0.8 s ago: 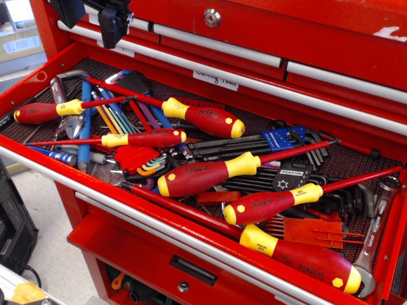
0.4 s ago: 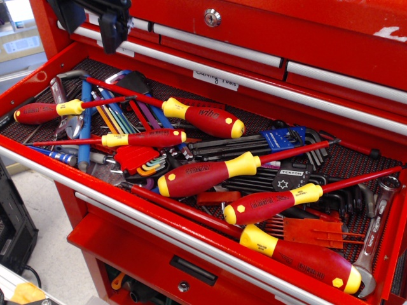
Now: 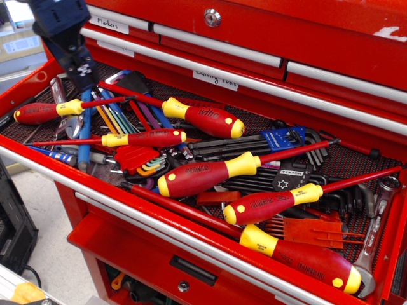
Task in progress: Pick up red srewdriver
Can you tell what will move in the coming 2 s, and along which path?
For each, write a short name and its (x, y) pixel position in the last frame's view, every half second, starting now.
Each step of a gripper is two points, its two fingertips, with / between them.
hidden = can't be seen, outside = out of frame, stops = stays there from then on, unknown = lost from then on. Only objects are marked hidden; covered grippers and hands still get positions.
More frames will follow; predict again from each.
black robot gripper: (91, 91)/(74, 74) (73, 111)/(63, 90) (55, 123)/(54, 102) (55, 128)/(50, 105) (55, 127)/(48, 111)

